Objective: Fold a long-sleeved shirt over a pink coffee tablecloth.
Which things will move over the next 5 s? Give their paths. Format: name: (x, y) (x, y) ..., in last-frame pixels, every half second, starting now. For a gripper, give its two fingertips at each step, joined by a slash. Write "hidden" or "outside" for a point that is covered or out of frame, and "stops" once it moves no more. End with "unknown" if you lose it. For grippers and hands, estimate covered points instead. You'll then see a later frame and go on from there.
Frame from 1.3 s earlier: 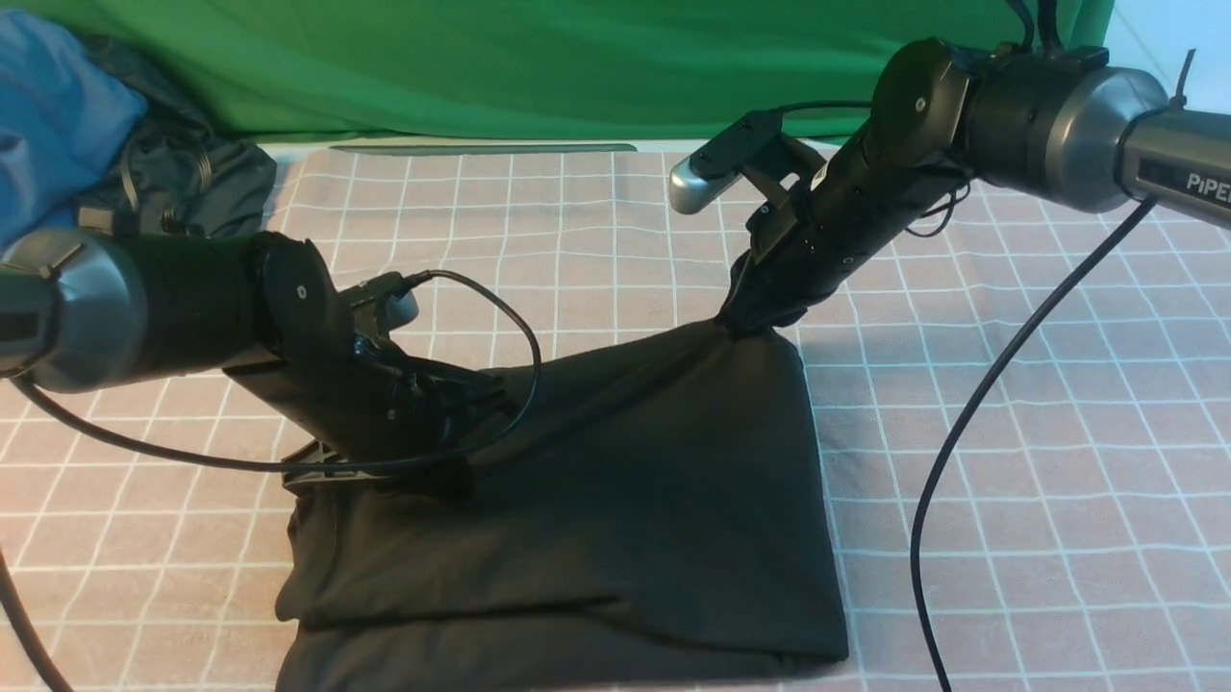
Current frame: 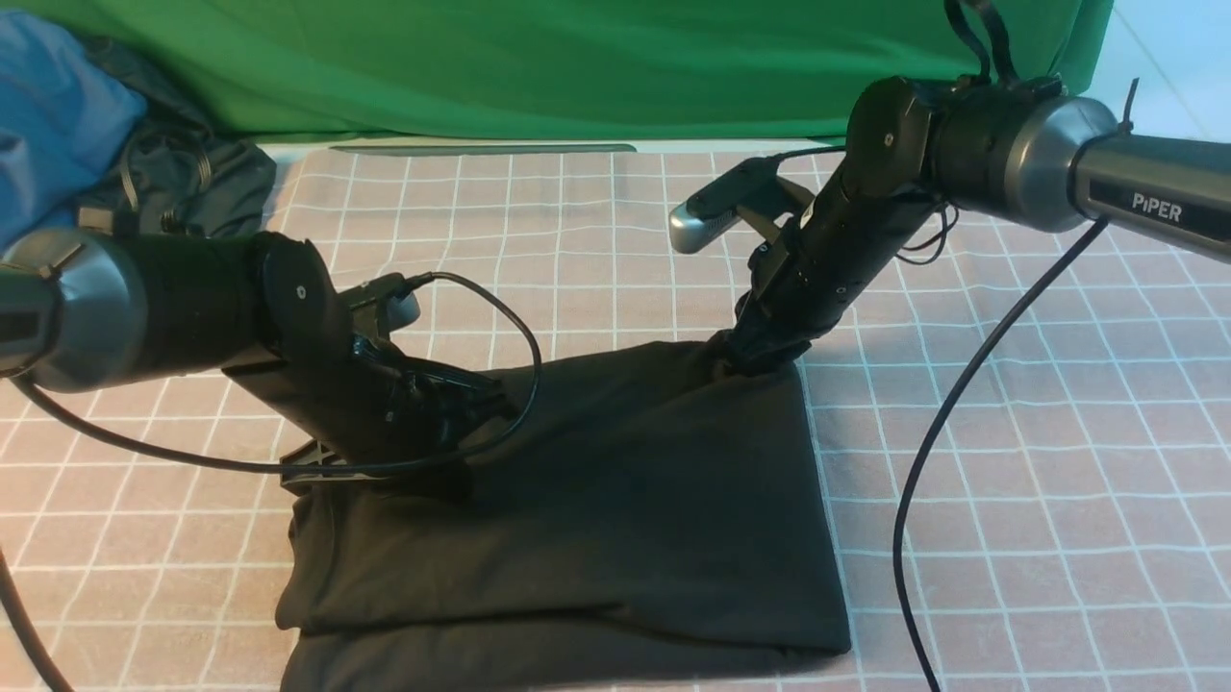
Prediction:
robot's left gripper: (459, 491)/(461, 491) (459, 492)/(460, 491) (458, 490)/(459, 490) (421, 462)/(423, 461) (392, 470)/(394, 469) (244, 443)/(246, 442) outside (38, 572)/(40, 572) (19, 532)/(21, 532) (11, 527)/(13, 527) (29, 525)/(31, 525)
robot's right gripper: (738, 365)/(748, 358) (756, 318)/(759, 316) (744, 289)/(755, 283) (754, 372)/(758, 370) (819, 315)/(823, 313) outside outside outside outside outside outside

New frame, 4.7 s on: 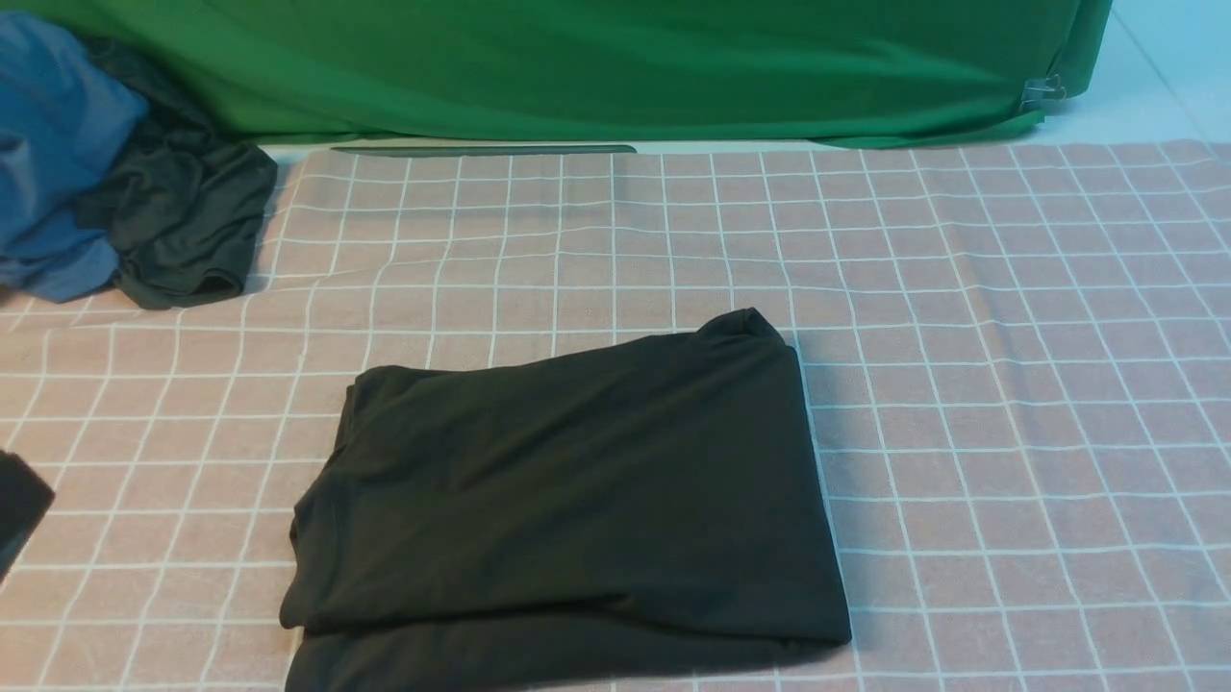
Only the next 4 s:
robot's left gripper: (5, 483)/(8, 483) (36, 589)/(39, 588) (63, 594)/(66, 594) stops

